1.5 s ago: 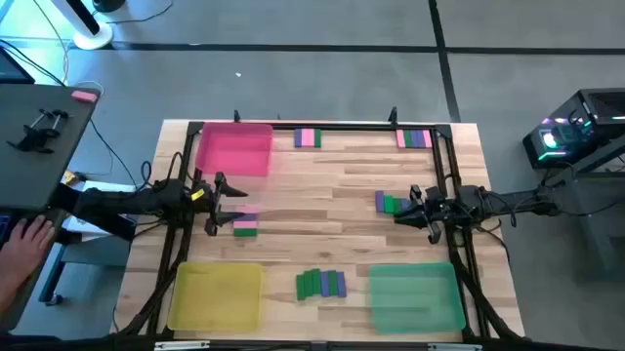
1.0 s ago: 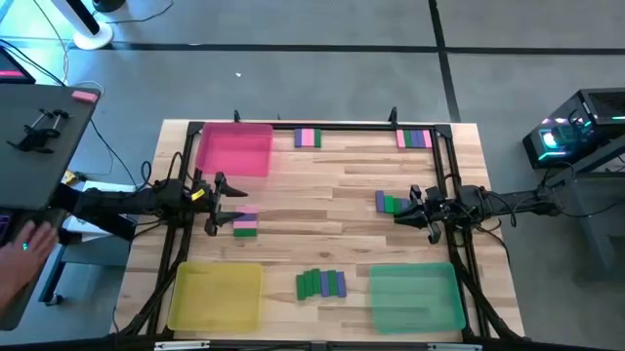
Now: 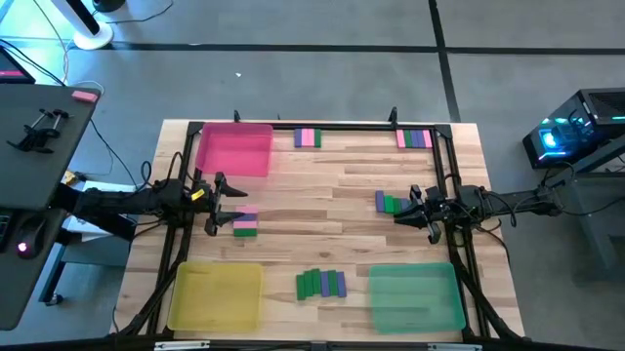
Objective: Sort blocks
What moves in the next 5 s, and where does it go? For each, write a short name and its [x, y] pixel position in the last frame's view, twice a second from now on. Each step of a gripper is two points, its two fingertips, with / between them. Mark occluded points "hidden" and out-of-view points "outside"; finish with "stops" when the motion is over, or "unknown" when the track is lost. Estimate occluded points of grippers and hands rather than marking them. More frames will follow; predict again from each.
robot's left gripper: [248, 197]/[245, 214] [248, 197]/[245, 214] [241, 183]/[237, 198] [246, 163]/[240, 181] [288, 134]/[288, 144] [301, 132]/[301, 141] [264, 167]/[268, 181] [254, 203]/[257, 217] [252, 203]/[256, 218] [253, 200]/[255, 215] [249, 199]/[250, 214]
robot's right gripper: [394, 218]/[393, 217] [394, 218]/[393, 217] [394, 218]/[393, 217] [394, 218]/[393, 217] [415, 165]/[414, 165] [400, 156]/[400, 156] [371, 139]/[372, 137] [360, 136]/[363, 135] [357, 141]/[359, 139] stops

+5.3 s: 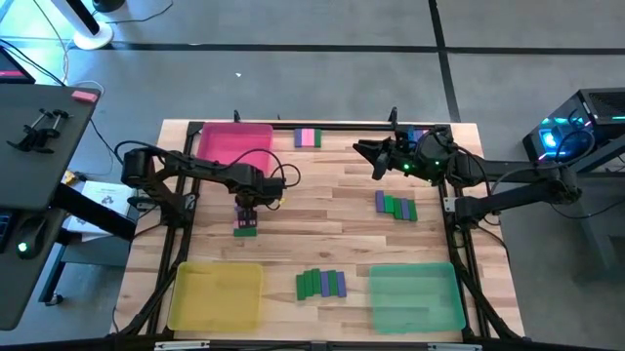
blue block: [246, 210] [246, 209] [246, 208] [246, 207] [246, 207] [245, 208] [246, 208] [262, 218] [281, 241] [284, 247] hidden
robot's left gripper: [247, 198]/[247, 214] [243, 197]/[247, 212] [243, 199]/[248, 210] [244, 200]/[250, 212] [248, 200]/[253, 207] [248, 202]/[252, 208] [245, 205]/[249, 211] [263, 194]/[264, 196] [270, 178]/[270, 178] [284, 232]/[280, 245] [285, 239]/[283, 258]

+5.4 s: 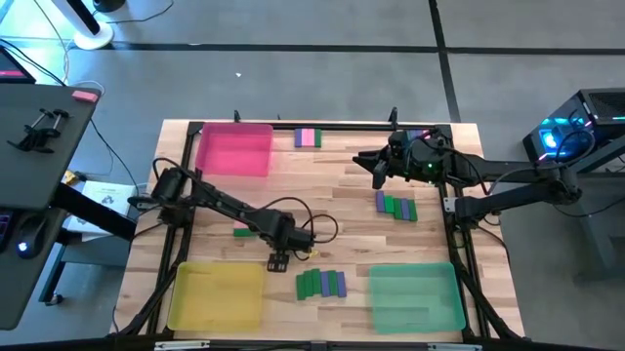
blue block: [380, 201] [380, 201] [380, 201] [380, 201] [380, 201] [380, 201] [380, 201] [379, 201] [374, 198] [349, 187] [299, 173]
robot's left gripper: [285, 239]/[283, 256] [281, 237]/[281, 240] [264, 151]/[266, 154] [241, 140]/[247, 144] [264, 144]/[273, 151] [290, 150]/[293, 159] [290, 152]/[293, 161] [290, 152]/[293, 161] [292, 152]/[292, 161] [274, 134]/[267, 147] [249, 118]/[239, 134]
robot's right gripper: [355, 157]/[357, 154] [355, 157]/[357, 154] [355, 155]/[357, 153] [354, 150]/[356, 148] [355, 150]/[357, 148] [370, 192]/[382, 188] [374, 194]/[385, 192] [374, 195]/[385, 194] [376, 194]/[377, 194] [345, 171]/[346, 171] [285, 160]/[285, 160]

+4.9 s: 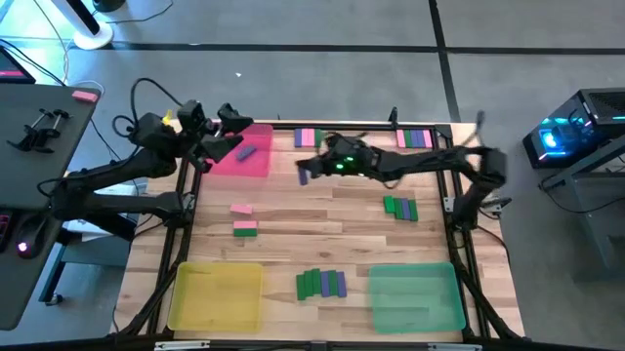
blue block: [302, 175] [287, 169] [272, 163] [257, 158] stops
robot's left gripper: [252, 120]/[243, 136] [247, 118]/[235, 132] [247, 118]/[235, 132] [241, 114]/[228, 129] [240, 114]/[226, 130] [240, 116]/[227, 132] [245, 113]/[233, 127] stops
robot's right gripper: [298, 162]/[299, 162] [247, 146]/[247, 146] [243, 143]/[250, 141] [261, 136]/[271, 128] [327, 138]/[335, 128] [392, 158]/[406, 156] [418, 147]/[418, 147] [414, 143]/[414, 143] [419, 138]/[419, 138] [418, 142]/[418, 142] [411, 149]/[411, 149]

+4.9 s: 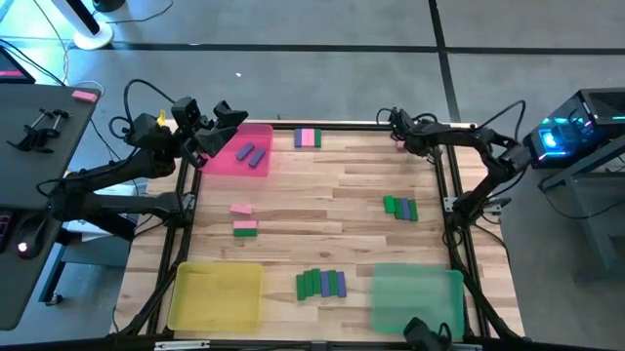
pink block: [400, 139] [391, 141] hidden hidden [381, 139] stops
green plastic tray: [418, 300] [402, 312] [400, 317] stops
robot's left gripper: [248, 114]/[237, 128] [248, 114]/[237, 128] [246, 113]/[236, 128] [245, 112]/[233, 127] [245, 112]/[233, 127] [245, 112]/[233, 127] [245, 112]/[233, 127] [244, 108]/[235, 123] [246, 109]/[237, 123] [245, 103]/[237, 116] [273, 126]/[271, 140]
robot's right gripper: [413, 147]/[413, 147] [408, 157]/[408, 157] [400, 164]/[400, 164] [390, 170]/[390, 170] [376, 183]/[376, 183] [364, 198]/[364, 198] [356, 212]/[356, 212] [349, 193]/[349, 193] [354, 201]/[361, 189] [356, 205]/[364, 195] [357, 189]/[357, 189]

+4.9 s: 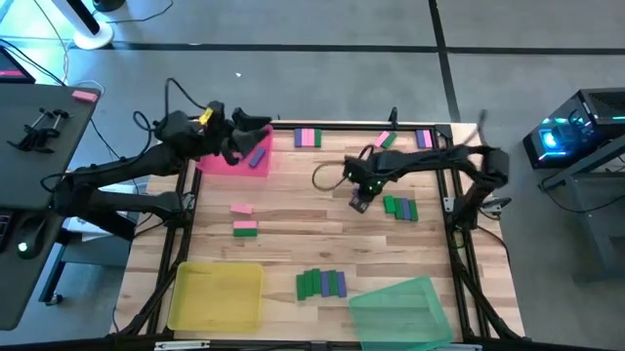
blue block: [359, 195] [315, 173] [272, 154] [251, 150] [253, 159] hidden hidden hidden hidden hidden hidden
robot's left gripper: [272, 121]/[270, 133] [273, 131]/[271, 144] [248, 106]/[240, 122] [251, 107]/[241, 122] [251, 108]/[241, 121] [254, 126]/[240, 141] [276, 139]/[267, 153] [315, 160]/[310, 168] [327, 174]/[325, 181] [327, 184]/[326, 192] [328, 185]/[326, 192]
robot's right gripper: [363, 195]/[364, 194] [315, 176]/[315, 176] [265, 154]/[265, 154] [254, 149]/[255, 149] [250, 141]/[260, 138] [289, 144]/[298, 135] [374, 201]/[386, 195] [408, 240]/[409, 239] [405, 229]/[405, 229] [410, 207]/[410, 207] [408, 201]/[408, 201]

